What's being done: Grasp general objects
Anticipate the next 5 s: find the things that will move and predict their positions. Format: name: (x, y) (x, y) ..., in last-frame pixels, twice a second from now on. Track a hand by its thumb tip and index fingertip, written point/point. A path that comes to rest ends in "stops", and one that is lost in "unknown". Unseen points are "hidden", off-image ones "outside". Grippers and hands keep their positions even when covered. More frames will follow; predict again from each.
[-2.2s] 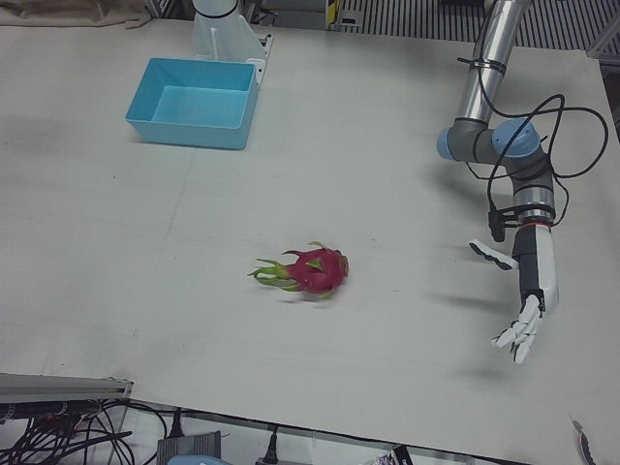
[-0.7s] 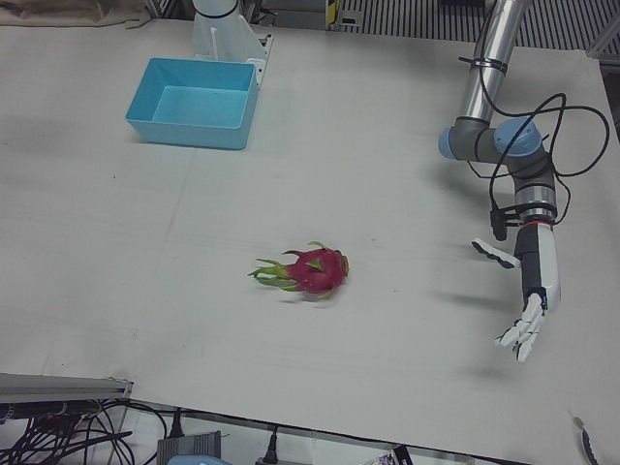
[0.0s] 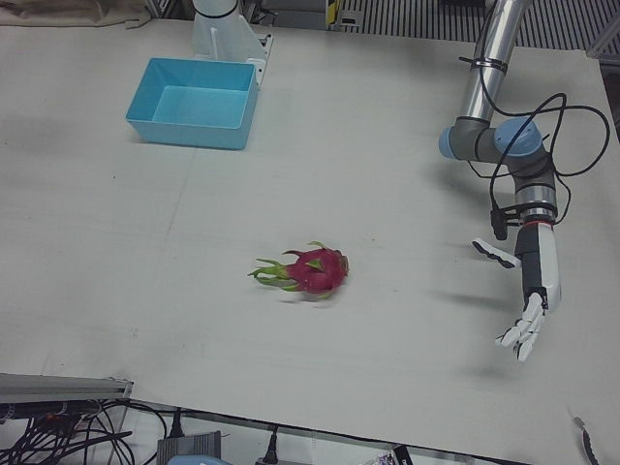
five-fingered robot hand: (474, 240)/(496, 341) (474, 240)/(496, 341) (474, 240)/(495, 341) (473, 240)/(495, 341) (476, 239)/(498, 339) (476, 238)/(498, 339) (475, 238)/(497, 339) (475, 237)/(496, 339) (475, 236)/(496, 340) (478, 235)/(499, 341) (477, 227)/(499, 336)

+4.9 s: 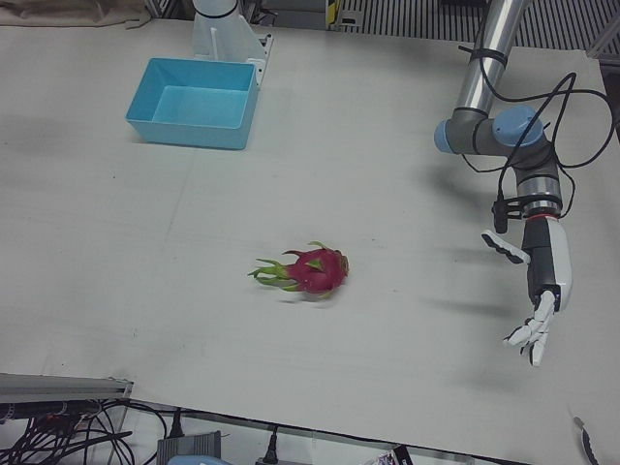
five-fingered robot hand: (482, 233)/(504, 342) (446, 187)/(469, 299) (409, 141)/(435, 257) (379, 125)/(403, 238) (359, 155)/(374, 258) (339, 185)/(346, 278) (328, 203)/(344, 297) (322, 209)/(340, 303) (318, 214)/(331, 306) (316, 216)/(315, 307) (304, 218)/(312, 309)

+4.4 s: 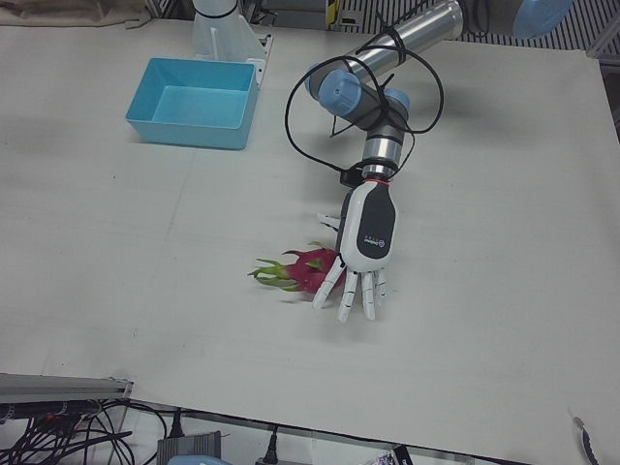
pink dragon fruit: (306, 271) (306, 271) (306, 271) (306, 271) (306, 271) (306, 271) (306, 271) (306, 271) (304, 266) (304, 263) (281, 248)
five-fingered robot hand: (318, 216)/(316, 307) (306, 217)/(312, 309) (294, 219)/(309, 310) (294, 220)/(313, 311) (295, 222)/(312, 310) (295, 224)/(311, 308) (295, 226)/(309, 306) (292, 229)/(306, 301) (293, 239)/(309, 291) (294, 241)/(312, 285) (273, 224)/(289, 270)

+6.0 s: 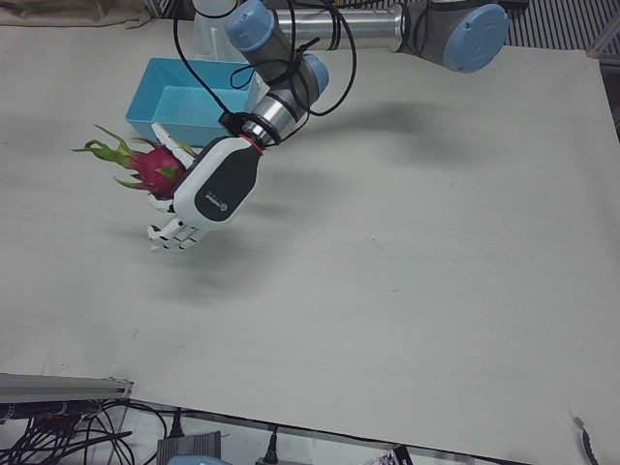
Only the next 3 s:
pink dragon fruit: (148, 167) (116, 124) (106, 84) (95, 43) (95, 26) (103, 25) (110, 23)
five-fingered robot hand: (154, 125)/(148, 198) (128, 83)/(113, 156) (117, 49)/(97, 113) (105, 14)/(80, 70) (103, 0)/(77, 49) (106, 0)/(82, 43) (110, 0)/(88, 37)

